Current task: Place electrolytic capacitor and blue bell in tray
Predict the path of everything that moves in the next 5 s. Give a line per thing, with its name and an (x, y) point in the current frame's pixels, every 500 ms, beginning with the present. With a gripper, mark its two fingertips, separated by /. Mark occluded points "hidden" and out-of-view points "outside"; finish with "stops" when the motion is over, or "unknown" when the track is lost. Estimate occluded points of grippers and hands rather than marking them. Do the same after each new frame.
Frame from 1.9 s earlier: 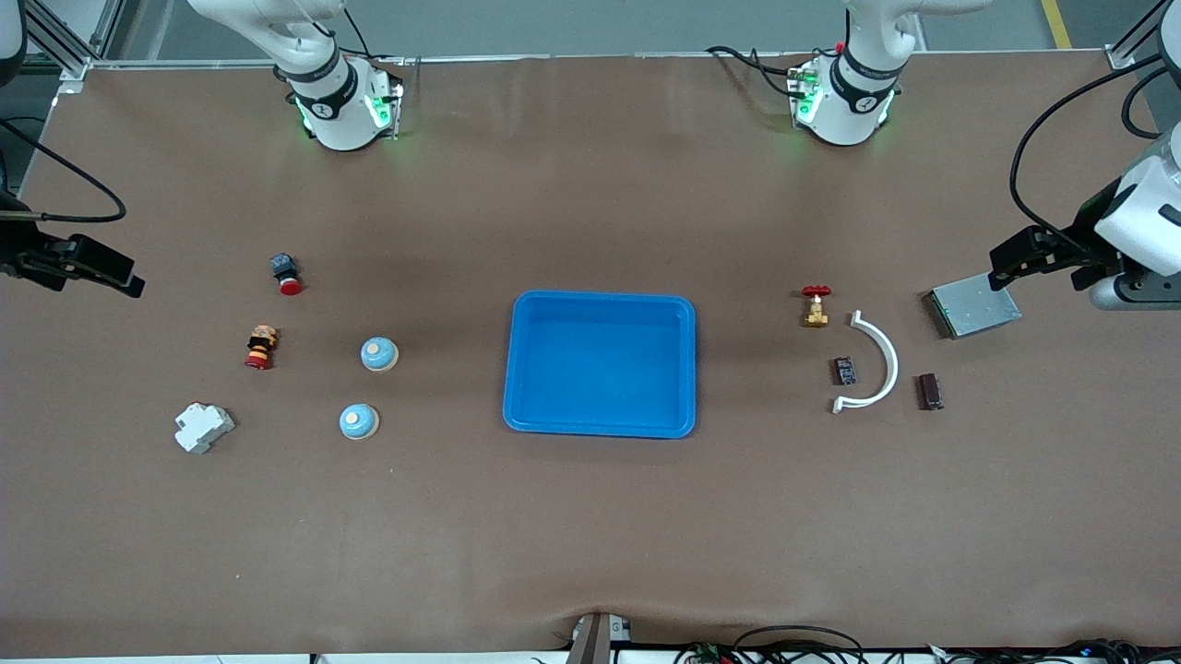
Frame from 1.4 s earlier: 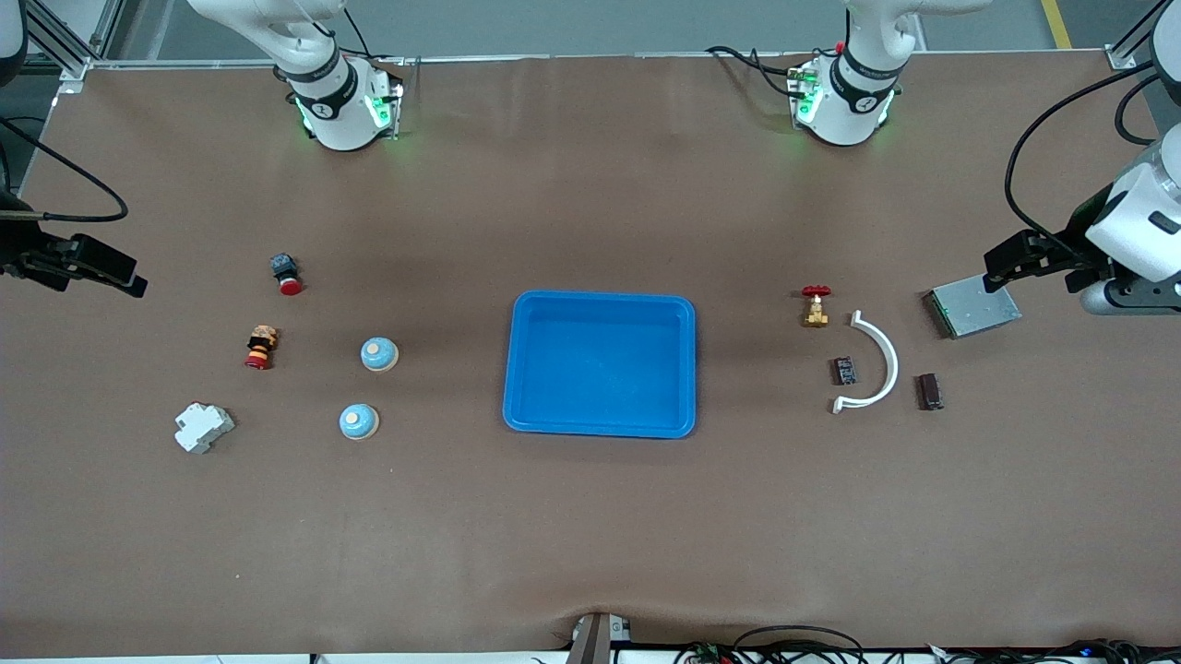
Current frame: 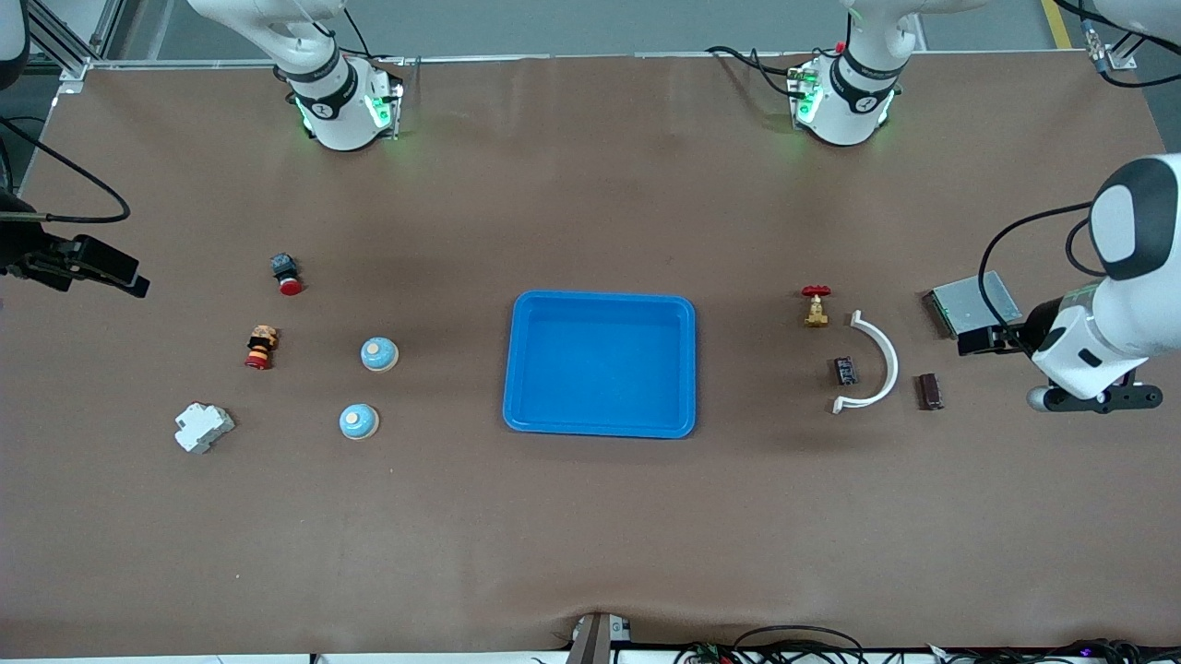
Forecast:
dark brown electrolytic capacitor: (930, 391) (930, 391) (930, 391) (930, 391) (930, 391) (930, 391) (930, 391) (930, 391) (942, 395) (922, 391) (816, 377)
robot's left gripper: (962, 350)/(1024, 346) (937, 381)/(992, 378) (920, 379)/(973, 379) (915, 386)/(966, 386) (911, 393)/(959, 392) (906, 392)/(954, 392) (910, 393)/(944, 391) (917, 394)/(934, 393) (930, 401)/(947, 400) (928, 394)/(947, 389) (814, 376)/(832, 366)
robot's right gripper: (75, 285)/(145, 290) (80, 286)/(149, 292) (92, 293)/(160, 298) (173, 318)/(234, 320) (267, 332)/(321, 335) (312, 342)/(363, 345) (331, 348)/(379, 350) (343, 349)/(389, 351) (358, 347)/(403, 348) stops

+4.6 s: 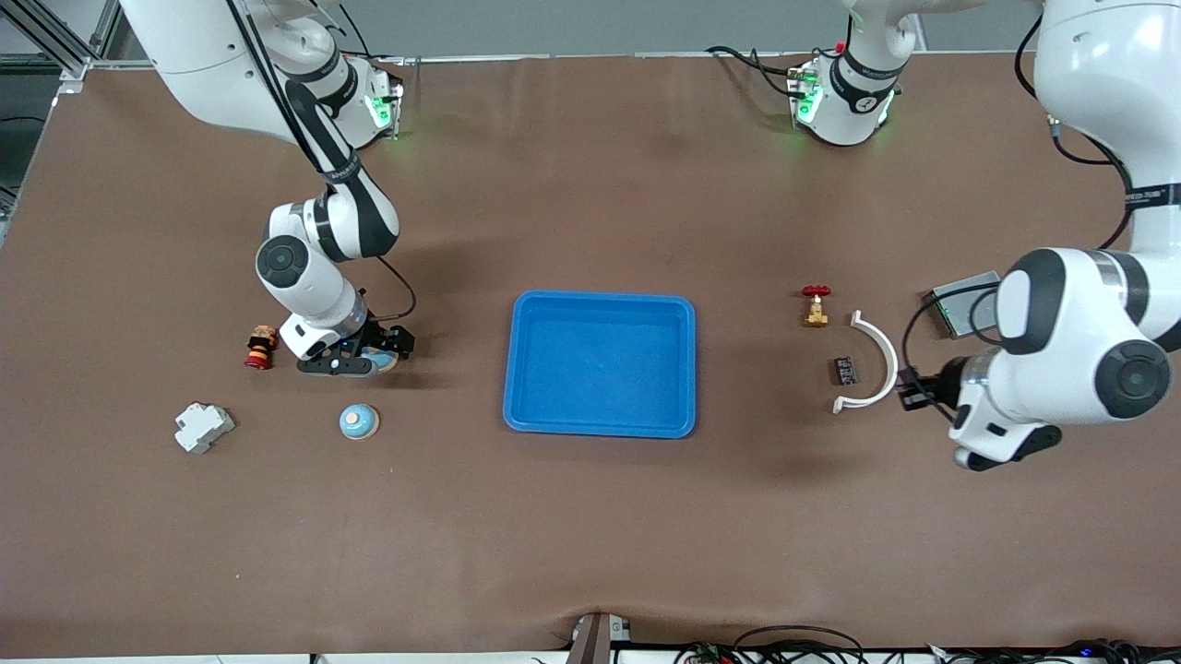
blue bell: (380, 354) (384, 354) (406, 354) (472, 347) (524, 334) (550, 336) (557, 336) stops
dark brown electrolytic capacitor: (912, 389) (779, 373) (690, 369) (650, 361) (644, 369) (644, 369) (640, 369) (640, 366) (656, 354) stops
robot's left gripper: (902, 391)/(921, 385) (781, 368)/(799, 358) (696, 363)/(712, 352) (662, 354)/(677, 343) (654, 361)/(667, 349) (653, 359)/(666, 348) (650, 359)/(663, 347) (647, 368)/(677, 345) (655, 381)/(694, 350) (707, 389)/(754, 361) (771, 383)/(826, 364)
robot's right gripper: (359, 354)/(404, 354) (366, 354)/(401, 355) (392, 353)/(424, 353) (455, 344)/(489, 349) (506, 329)/(538, 337) (536, 330)/(567, 341) (544, 330)/(574, 341) (546, 329)/(576, 340) (548, 326)/(590, 342) (510, 331)/(557, 347) (424, 366)/(478, 373)

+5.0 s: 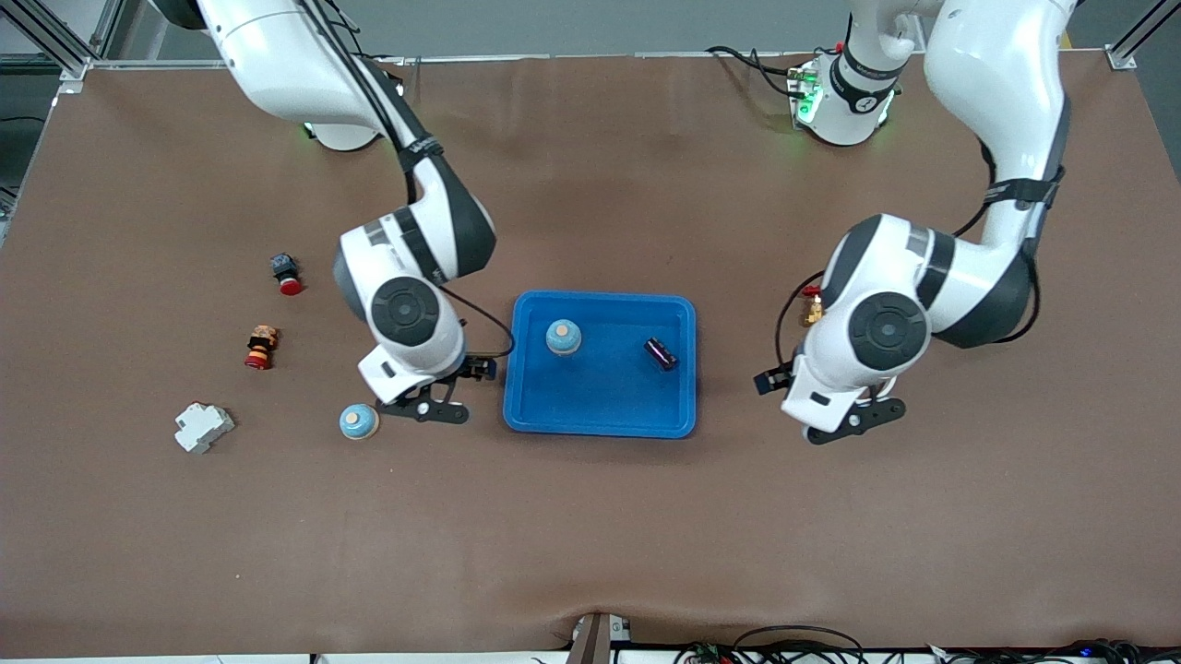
blue bell: (358, 421) (358, 421) (358, 421) (358, 421) (358, 421) (358, 421) (358, 421) (358, 421) (363, 419) (400, 411) (436, 403)
robot's left gripper: (771, 383)/(826, 364) (830, 375)/(887, 365) (825, 368)/(878, 362) (830, 363)/(881, 358) (833, 373)/(880, 368) (822, 373)/(869, 367) (818, 371)/(865, 365) (817, 370)/(863, 364) (824, 370)/(849, 366) (830, 373)/(847, 370) (841, 389)/(858, 383)
robot's right gripper: (424, 366)/(478, 373) (355, 409)/(411, 407) (339, 427)/(394, 422) (310, 438)/(363, 429) (319, 434)/(370, 426) (319, 434)/(369, 425) (322, 432)/(371, 424) (327, 429)/(375, 421) (329, 426)/(376, 417) (346, 418)/(379, 410) (400, 404)/(433, 403)

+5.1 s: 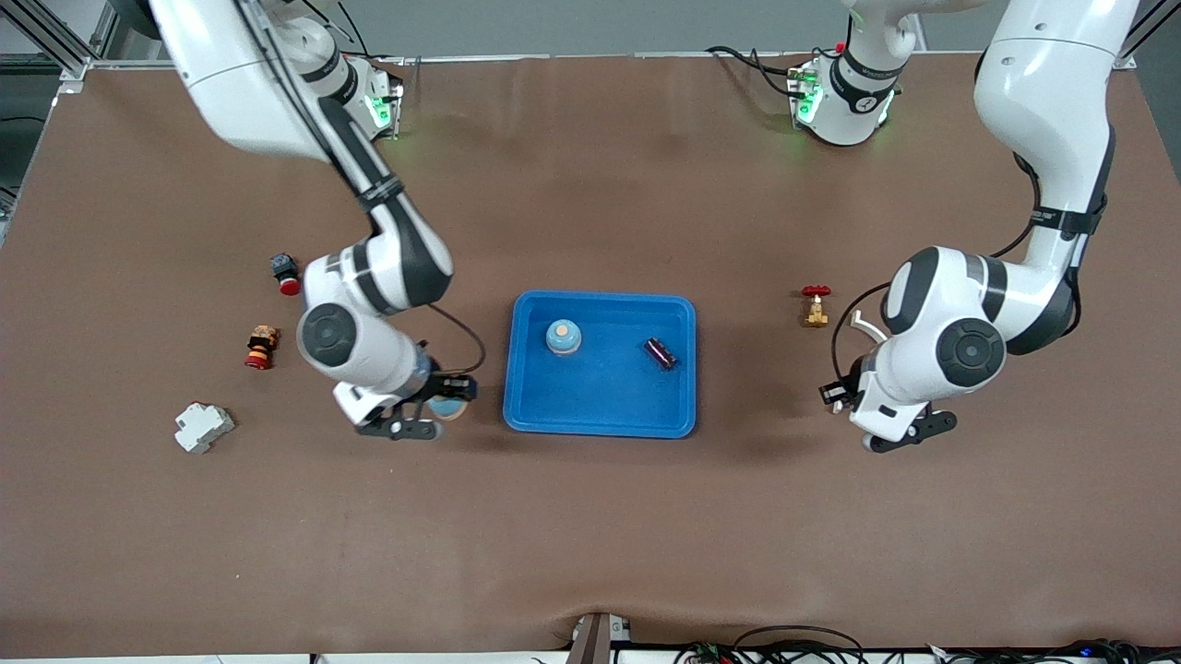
blue bell: (447, 400) (504, 380) (539, 376) (548, 378) stops
black electrolytic capacitor: (832, 393) (770, 398) (707, 409) (674, 413) (656, 412) (643, 407) (641, 405) (642, 404) (646, 405) (651, 401) (657, 395)
robot's left gripper: (831, 392)/(849, 386) (773, 398)/(789, 388) (710, 409)/(725, 397) (672, 416)/(686, 404) (654, 416)/(667, 403) (645, 407)/(657, 394) (644, 402)/(655, 389) (640, 407)/(662, 384) (641, 416)/(675, 383) (660, 422)/(695, 387) (704, 416)/(744, 381)
robot's right gripper: (433, 393)/(467, 395) (491, 368)/(524, 376) (527, 365)/(558, 377) (537, 367)/(567, 380) (545, 366)/(574, 379) (546, 367)/(576, 380) (543, 370)/(573, 383) (544, 369)/(574, 382) (542, 369)/(574, 383) (533, 369)/(576, 387) (514, 375)/(560, 396)

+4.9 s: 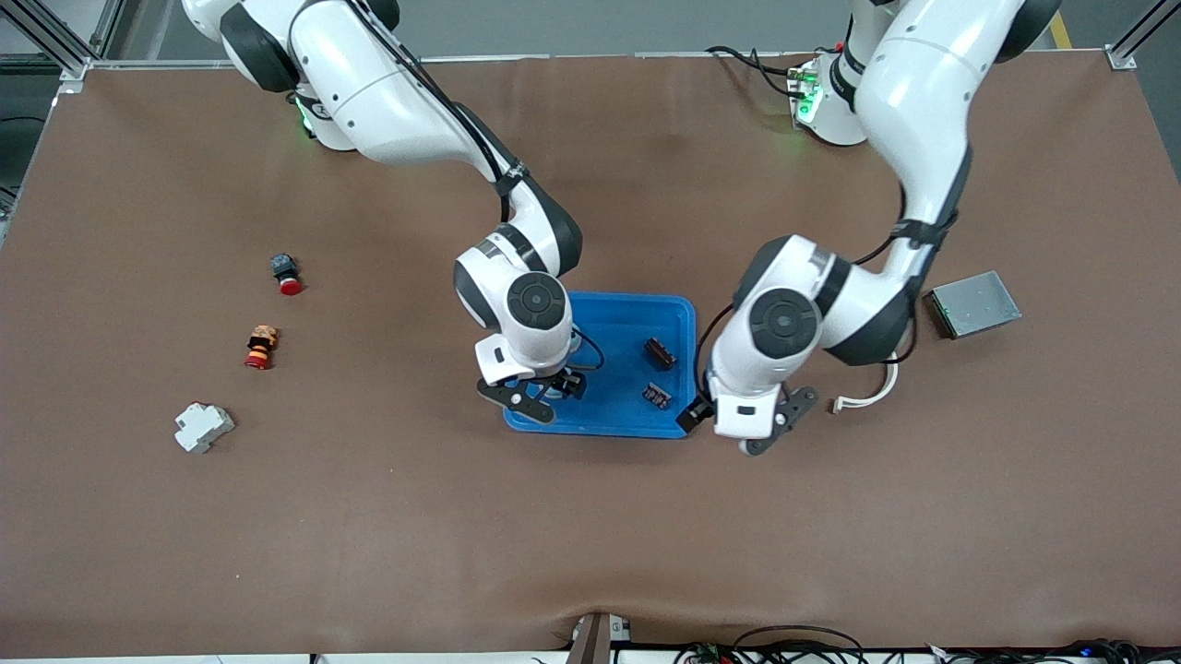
robot's left gripper: (694, 419)/(733, 384) (780, 388)/(829, 357) (882, 338)/(941, 322) (950, 292)/(1014, 285) (977, 261)/(1048, 257) (978, 258)/(1054, 257) (980, 261)/(1056, 260) (958, 256)/(1039, 259) (963, 256)/(1046, 258) (968, 257)/(1051, 259) (981, 260)/(1064, 260)
robot's right gripper: (519, 372)/(564, 393) (465, 397)/(514, 415) (364, 433)/(420, 441) (243, 433)/(304, 435) (143, 403)/(210, 404) (76, 348)/(143, 355) (80, 311)/(148, 318) (93, 296)/(159, 303) (97, 286)/(163, 293) (91, 276)/(162, 282) (85, 274)/(156, 279)

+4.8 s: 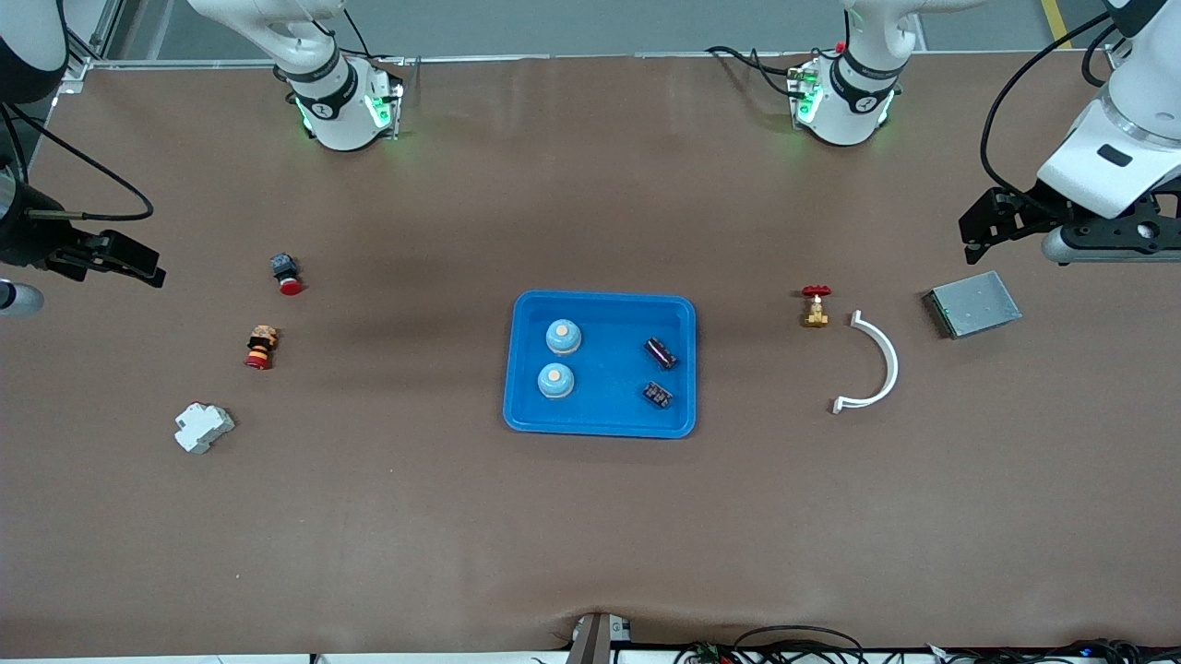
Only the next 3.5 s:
robot's left gripper: (971, 260)/(1054, 260) (986, 260)/(1069, 260) (987, 258)/(1070, 258) (992, 252)/(1071, 251) stops

